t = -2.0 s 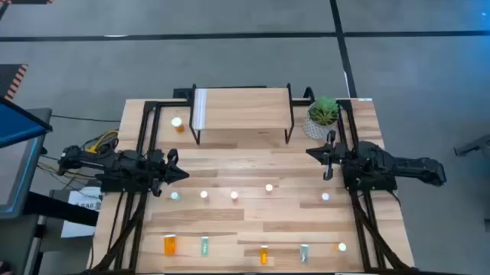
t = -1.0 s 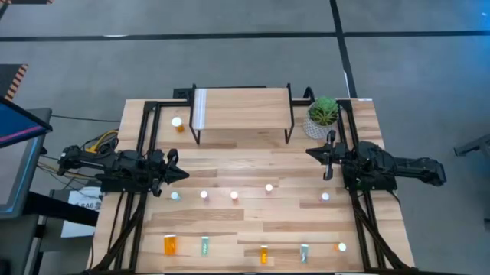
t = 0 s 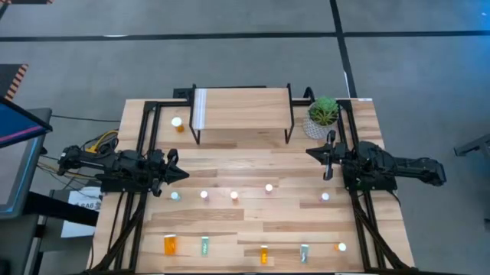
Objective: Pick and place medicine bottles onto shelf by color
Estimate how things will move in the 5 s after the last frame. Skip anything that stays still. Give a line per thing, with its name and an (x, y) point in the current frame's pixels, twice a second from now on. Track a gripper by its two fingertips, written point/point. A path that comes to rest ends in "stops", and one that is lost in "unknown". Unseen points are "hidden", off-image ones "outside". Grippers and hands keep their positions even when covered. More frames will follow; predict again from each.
robot's left gripper: (190, 176)/(190, 176) (190, 176)/(190, 176) (190, 176)/(190, 176) (190, 176)/(190, 176) (190, 176)/(190, 176) (190, 176)/(190, 176) (190, 176)/(190, 176) (190, 176)/(190, 176) (190, 175)/(190, 175) (190, 175)/(190, 175) (190, 163)/(190, 163)

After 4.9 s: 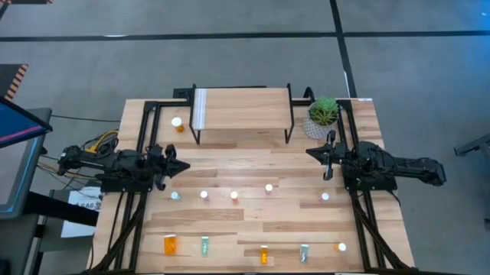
teal medicine bottle with white cap: (175, 197) (175, 197) (175, 197) (175, 197) (175, 197) (175, 197) (175, 197) (175, 197) (185, 177) hidden hidden
robot's left gripper: (191, 166)/(191, 166) (181, 149)/(181, 149) (185, 170)/(185, 170) (174, 183)/(174, 192) (173, 188)/(174, 199) (174, 191)/(175, 202) (176, 191)/(176, 201) (176, 194)/(176, 198) (188, 164)/(189, 170) (195, 114)/(197, 119) (205, 95)/(207, 99)

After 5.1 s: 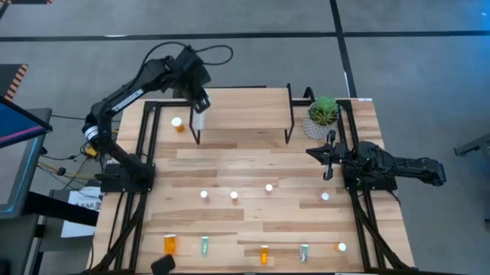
robot's left gripper: (204, 92)/(206, 96) (205, 89)/(207, 93) (203, 89)/(206, 95) (196, 83)/(200, 89) (194, 101)/(195, 106) (190, 145)/(189, 150) (193, 153)/(192, 160) (198, 155)/(197, 161) stops
robot's right gripper: (305, 152)/(306, 150) (306, 152)/(306, 150) (305, 152)/(306, 150) (305, 152)/(306, 150) (305, 152)/(306, 150) (305, 152)/(306, 150) (306, 152)/(306, 150) (306, 152)/(306, 150) (316, 140)/(316, 138) (317, 140)/(316, 138) (300, 185)/(301, 184)

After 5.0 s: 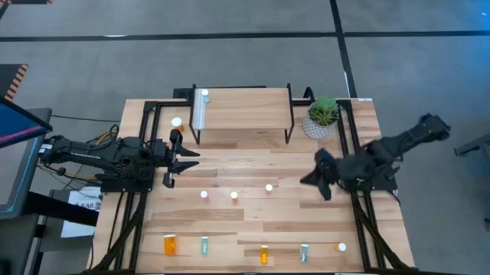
teal medicine bottle with white cap: (304, 254) (304, 254) (304, 254) hidden (304, 254) (304, 254) hidden (296, 232) (273, 198) (248, 170) (235, 167)
robot's left gripper: (200, 155)/(199, 162) (200, 154)/(199, 160) (199, 151)/(199, 157) (199, 150)/(199, 157) (199, 150)/(199, 157) (199, 150)/(199, 157) (199, 150)/(199, 157) (199, 150)/(199, 156) (206, 159)/(205, 166) (216, 159)/(214, 173) (216, 155)/(215, 170)
robot's right gripper: (300, 185)/(301, 184) (311, 224)/(312, 223) (306, 245)/(309, 244) (302, 252)/(307, 249) (304, 259)/(312, 256) (300, 259)/(311, 255) (302, 259)/(309, 256) (301, 251)/(306, 249) (266, 193)/(271, 188) (234, 177)/(237, 171) (229, 169)/(231, 163)

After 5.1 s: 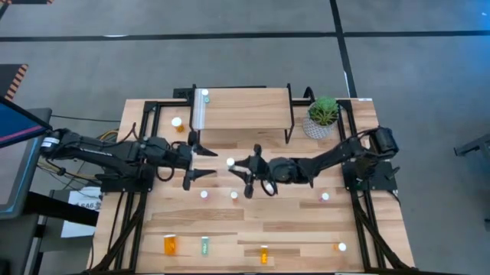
teal medicine bottle with white cap: (232, 166) (232, 168) (231, 171) (231, 173) (231, 173) (231, 173) (227, 164) (218, 144) (210, 125) (207, 112) (207, 105)
robot's left gripper: (218, 156)/(217, 170) (225, 156)/(224, 172) (225, 152)/(225, 167) (225, 159)/(224, 174) (235, 163)/(233, 179) (236, 165)/(234, 176) (235, 168)/(234, 174) (232, 162)/(232, 168) (209, 114)/(212, 119) (206, 101)/(209, 104) (208, 100)/(211, 103)
robot's right gripper: (228, 168)/(230, 162) (230, 175)/(232, 169) (229, 174)/(230, 168) (229, 176)/(230, 170) stops

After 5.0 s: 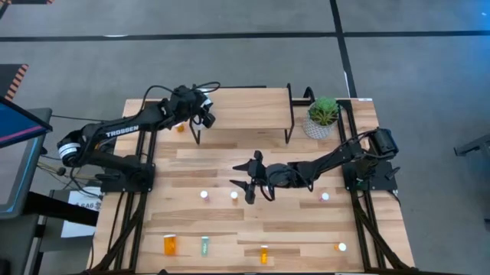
robot's left gripper: (208, 100)/(211, 103) (206, 102)/(209, 105) (205, 103)/(208, 106) (203, 103)/(207, 106) (204, 102)/(207, 106) (206, 102)/(209, 105) (205, 102)/(209, 106) (205, 102)/(208, 106) (205, 102)/(208, 106) (203, 101)/(209, 108) (192, 93)/(200, 102)

